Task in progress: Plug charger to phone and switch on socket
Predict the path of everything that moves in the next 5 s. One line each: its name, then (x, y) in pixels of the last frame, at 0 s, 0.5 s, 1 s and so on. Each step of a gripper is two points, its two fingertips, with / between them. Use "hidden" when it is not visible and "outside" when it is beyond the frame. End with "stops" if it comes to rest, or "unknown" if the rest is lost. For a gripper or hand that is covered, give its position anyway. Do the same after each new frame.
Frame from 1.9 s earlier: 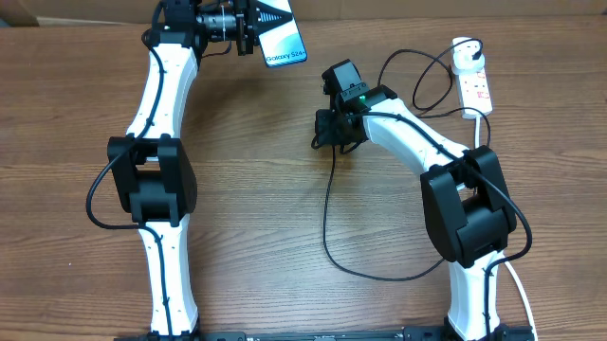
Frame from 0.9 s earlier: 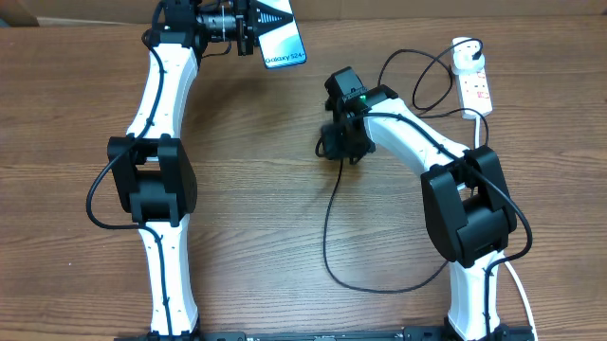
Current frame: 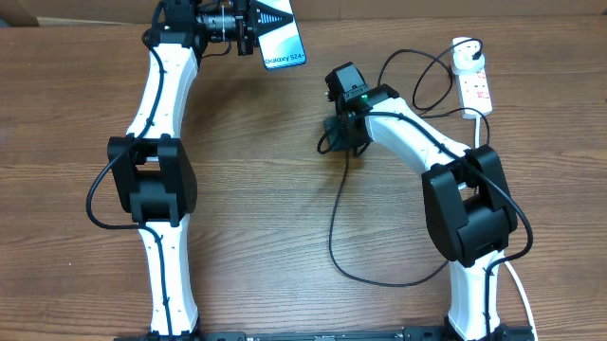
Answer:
Galaxy smartphone with blue screen: (278, 31) (278, 32) (278, 32) (278, 33) (278, 34) (271, 54) (259, 88) (241, 106) (247, 103) (241, 97) (243, 95)
robot's left gripper: (291, 20)/(291, 20) (291, 21)/(291, 21) (291, 21)/(291, 21) (291, 21)/(291, 21) (291, 21)/(291, 21) (291, 21)/(291, 21) (275, 77)/(275, 77) (245, 101)/(245, 101) (253, 98)/(253, 98) (249, 92)/(249, 92) (250, 92)/(250, 92)
robot's right gripper: (340, 140)/(340, 140) (309, 142)/(336, 136) (332, 134)/(337, 133) (333, 132)/(334, 132) (326, 140)/(331, 138) (307, 151)/(346, 138) (325, 125)/(365, 120) (328, 129)/(361, 128) (339, 133)/(352, 135) (333, 142)/(341, 144) (333, 139)/(338, 141)

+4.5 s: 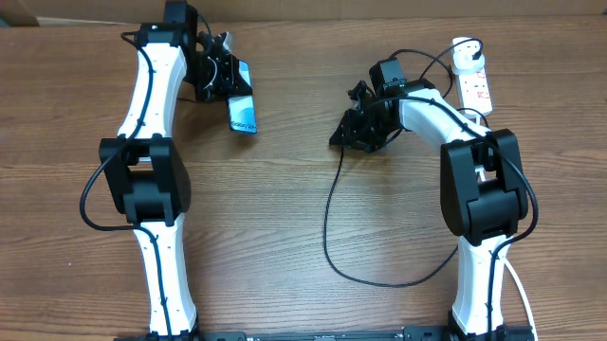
Galaxy smartphone with blue screen: (241, 97) (243, 95) (245, 93) (250, 72) (253, 49) (255, 37) (256, 34) (258, 34) (262, 34) stops
black charger cable plug: (340, 137) (338, 137) (336, 137) (327, 138) (293, 109) (279, 90) (278, 82) (276, 79) (273, 80) (275, 78) (278, 77)
robot's left gripper: (249, 92)/(249, 92) (250, 92)/(250, 92) (252, 91)/(252, 91) (259, 62)/(260, 62) (262, 33)/(263, 33) (269, 25)/(269, 25) (269, 25)/(269, 25) (270, 25)/(270, 25) (276, 26)/(276, 26) stops
robot's right gripper: (333, 142)/(341, 144) (333, 139)/(338, 141) (336, 139)/(336, 139) (326, 144)/(326, 144) (294, 114)/(294, 114) (281, 103)/(281, 103) (280, 95)/(280, 95) (278, 94)/(278, 94) (274, 94)/(274, 94) (276, 93)/(276, 93) (280, 91)/(280, 91)

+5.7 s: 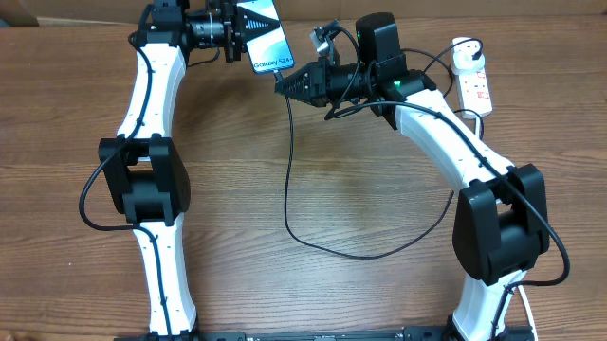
Galaxy smartphone with blue screen: (265, 35) (267, 35) (273, 37) (278, 40) (274, 57) (272, 82) (285, 105) (284, 114) (284, 119) (287, 121) (292, 122)
black charger cable plug: (278, 76) (279, 76) (284, 78) (286, 82) (282, 99) (279, 125) (280, 148) (279, 155) (281, 157) (285, 158) (289, 160)
robot's left gripper: (278, 27)/(278, 26) (281, 27)/(281, 27) (282, 27)/(282, 27) (291, 30)/(291, 30) (288, 32)/(288, 32) (283, 78)/(283, 78) (295, 100)/(295, 100) (293, 111)/(293, 111) (293, 112)/(295, 112) (285, 115)/(295, 113) (278, 117)/(287, 114)
robot's right gripper: (280, 89)/(280, 89) (279, 88)/(279, 88) (278, 88)/(280, 89) (290, 78)/(299, 86) (326, 83)/(337, 93) (342, 107)/(362, 116) (347, 113)/(369, 120) stops

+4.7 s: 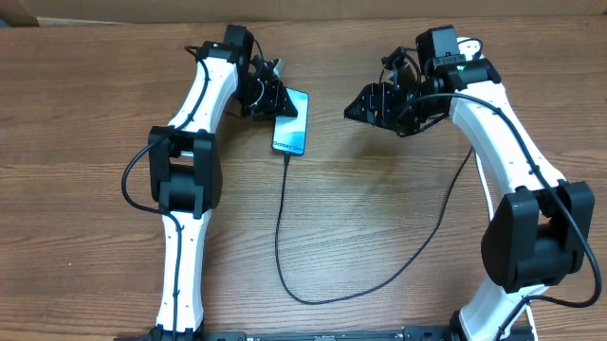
robot's left gripper: (283, 116)/(293, 113) (274, 117)/(282, 115) (243, 97)/(255, 95) (212, 67)/(249, 61) (207, 67)/(253, 61) (207, 67)/(253, 61) (207, 67)/(253, 61) (207, 67)/(253, 61) (207, 67)/(253, 61) (217, 68)/(263, 63) (219, 68)/(266, 63)
robot's right gripper: (348, 115)/(371, 121) (348, 116)/(371, 122) (367, 100)/(391, 108) (470, 67)/(513, 86) (505, 65)/(547, 87) (492, 68)/(528, 91) (488, 67)/(520, 92) (487, 71)/(519, 95) (486, 69)/(518, 93) (483, 73)/(516, 97) (484, 74)/(516, 98)

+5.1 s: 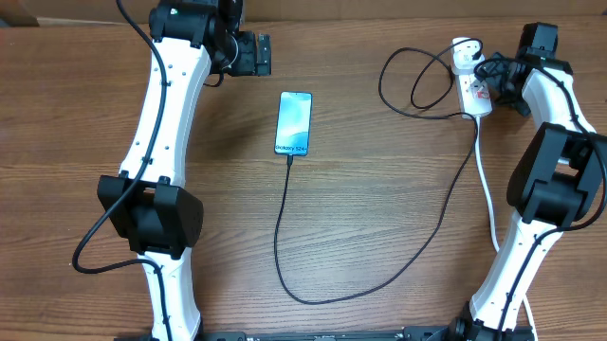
robot's right gripper: (483, 75)/(515, 99) (481, 73)/(514, 97) (480, 75)/(513, 98) (470, 79)/(504, 101) (493, 66)/(532, 89) (547, 40)/(603, 70) (564, 115)/outside (557, 132)/outside (528, 72)/(601, 81) (459, 137)/(518, 133) (431, 184)/(481, 177)

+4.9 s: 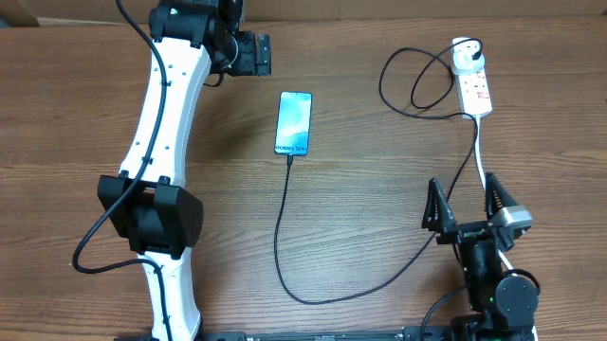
robot's left gripper: (219, 68)/(266, 63) (219, 68)/(266, 63) (219, 68)/(266, 63) (216, 50)/(264, 48) outside/(280, 5) (176, 118)/(233, 127) (161, 183)/(216, 189) (167, 195)/(219, 204) stops
robot's right gripper: (433, 182)/(484, 175) (420, 195)/(466, 187) stops

